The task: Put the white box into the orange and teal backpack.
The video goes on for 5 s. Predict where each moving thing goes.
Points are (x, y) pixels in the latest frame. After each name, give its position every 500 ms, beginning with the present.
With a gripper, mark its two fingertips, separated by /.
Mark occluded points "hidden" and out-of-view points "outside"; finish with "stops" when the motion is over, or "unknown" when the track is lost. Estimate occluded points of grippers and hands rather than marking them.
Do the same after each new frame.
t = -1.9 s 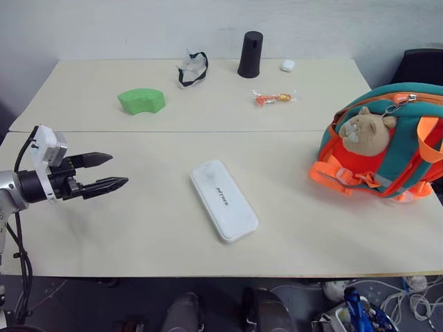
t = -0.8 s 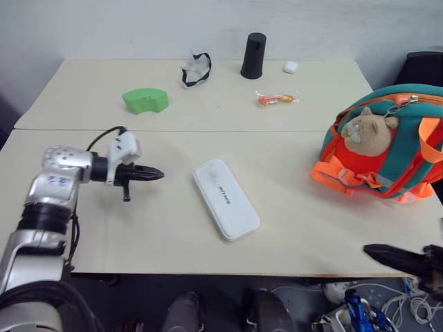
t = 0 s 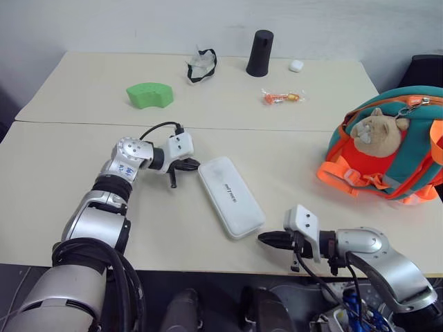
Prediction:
white box: (226, 200) (233, 202) (239, 209) (236, 209) (233, 209) (232, 208) (235, 203) (235, 198) (232, 198) (210, 173) (208, 158)
left gripper: (199, 164)/(200, 166) (197, 174)/(197, 176) (195, 204)/(194, 206) (195, 204)/(192, 206) (195, 205)/(190, 207) (201, 199)/(192, 203) (228, 198)/(219, 202) (223, 192)/(217, 195) (215, 194)/(209, 197) (186, 179)/(181, 182) (185, 165)/(181, 168)
right gripper: (258, 238)/(258, 236) (268, 229)/(269, 227) (284, 214)/(285, 212) (282, 214)/(283, 212) (280, 214)/(280, 212) (278, 214)/(279, 212) (277, 215)/(278, 212) (277, 218)/(278, 216) (298, 214)/(302, 210) (388, 180)/(410, 168) (389, 176)/(412, 165)

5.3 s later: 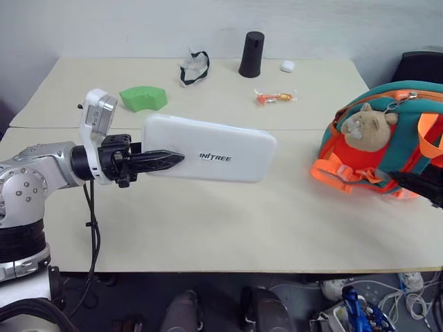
white box: (208, 149) (208, 136) (206, 116) (226, 123) (247, 137) (275, 151) (315, 170) hidden hidden hidden hidden
orange and teal backpack: (387, 139) (383, 138) (381, 143) (362, 173) (356, 188) (357, 188) (355, 189) (352, 190) stops
beige plush keychain: (366, 129) (356, 125) (337, 127) (306, 162) (303, 182) (305, 184) (297, 181) (297, 184) (298, 183) (298, 184) (302, 186)
left gripper: (185, 157)/(181, 160) (187, 145)/(182, 149) (186, 124)/(182, 129) (205, 130)/(200, 135) (221, 143)/(216, 147) (253, 158)/(250, 155) (291, 173)/(294, 163) (280, 182)/(285, 157) (283, 169)/(289, 132) (288, 180)/(296, 139) (286, 197)/(293, 164)
right gripper: (389, 174)/(414, 163) (355, 165)/(376, 159) (336, 174)/(356, 166) (323, 219)/(341, 207) (323, 237)/(341, 223) (324, 235)/(341, 222) (321, 240)/(339, 226) (318, 241)/(337, 227) (316, 237)/(334, 224) (315, 234)/(333, 222) (313, 233)/(332, 221)

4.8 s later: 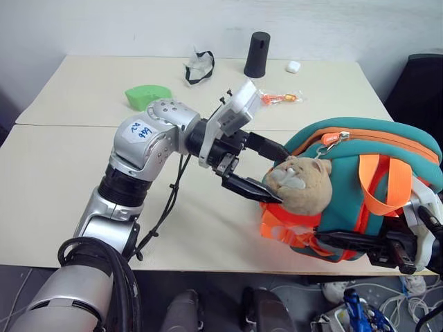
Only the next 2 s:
orange and teal backpack: (350, 188) (349, 187) (336, 176) (333, 181) (320, 175)
beige plush keychain: (298, 185) (307, 187) (305, 82) (230, 183) (204, 210)
left gripper: (283, 201)/(293, 158) (289, 190)/(293, 173) (285, 68)/(279, 59) (215, 176)/(218, 167) (193, 206)/(196, 197)
right gripper: (314, 234)/(332, 222) (312, 231)/(331, 219) (327, 218)/(342, 209) (331, 203)/(345, 196) (333, 196)/(345, 189)

